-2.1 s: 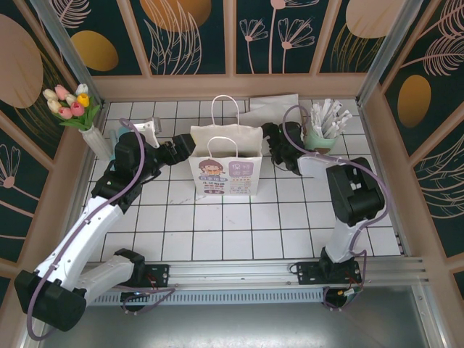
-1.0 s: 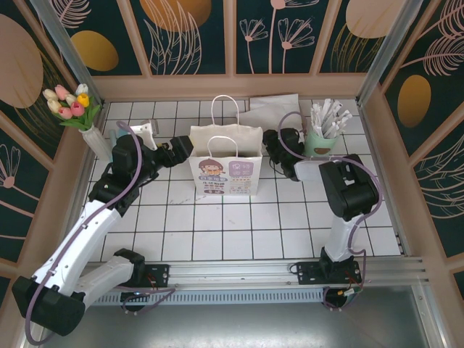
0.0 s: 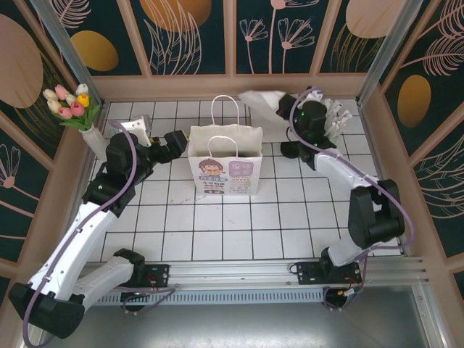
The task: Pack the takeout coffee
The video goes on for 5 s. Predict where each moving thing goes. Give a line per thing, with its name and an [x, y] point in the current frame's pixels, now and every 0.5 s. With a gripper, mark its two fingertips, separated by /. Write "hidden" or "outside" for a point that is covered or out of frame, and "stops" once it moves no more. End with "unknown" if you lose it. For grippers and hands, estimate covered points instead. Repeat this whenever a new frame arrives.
white paper napkin: [265, 106] [284, 81] [265, 90] [242, 113] [234, 121] [232, 123] [230, 126] [229, 129] [228, 132] [227, 137] [226, 142]
robot's left gripper: [159, 139]/[182, 133] [161, 116]/[187, 120] [179, 107]/[202, 125] [185, 91]/[204, 121] [196, 87]/[214, 118] [216, 101]/[218, 105] [216, 105]/[217, 105] [216, 110]/[216, 110] [216, 111]/[216, 111] [177, 95]/[204, 116] [116, 123]/[144, 108]
robot's right gripper: [285, 96]/[285, 96] [295, 67]/[295, 68] [285, 57]/[285, 57] [259, 86]/[259, 86] [246, 96]/[246, 96] [240, 96]/[240, 96] [263, 106]/[287, 94] [260, 125]/[273, 101] [237, 132]/[238, 126] [236, 122]/[237, 121] [235, 130]/[235, 130]

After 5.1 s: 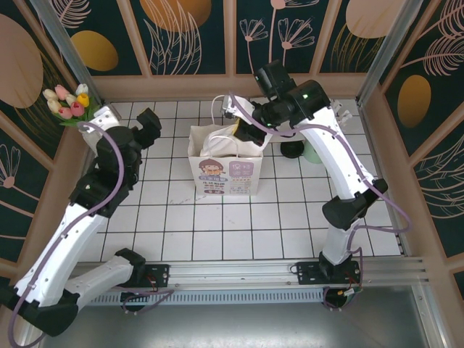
white paper napkin: [225, 143] [224, 144] [224, 146] [223, 150] stops
robot's left gripper: [119, 129]/[145, 112] [134, 136]/[159, 120] [147, 140]/[172, 126] [156, 142]/[181, 129] [159, 148]/[181, 134] [152, 150]/[174, 135] [153, 155]/[176, 140] [154, 163]/[177, 147] [158, 166]/[180, 151] [168, 173]/[188, 157] [117, 172]/[141, 155]
robot's right gripper: [234, 135]/[235, 135] [226, 137]/[226, 137] [224, 145]/[225, 145] [221, 147]/[222, 147] [222, 154]/[222, 154] [217, 152]/[224, 144] [222, 136]/[233, 120] [232, 125]/[258, 109] [312, 114]/[342, 123] [323, 130]/[349, 141] [306, 159]/[331, 163]

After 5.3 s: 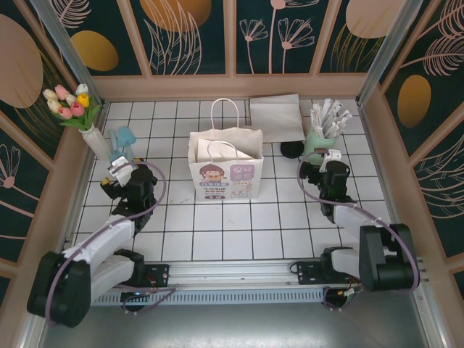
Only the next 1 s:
robot's left gripper: [108, 178]/[132, 163] [121, 163]/[147, 156] [118, 163]/[144, 156]
robot's right gripper: [306, 161]/[330, 165] [307, 154]/[331, 154] [310, 157]/[334, 159]

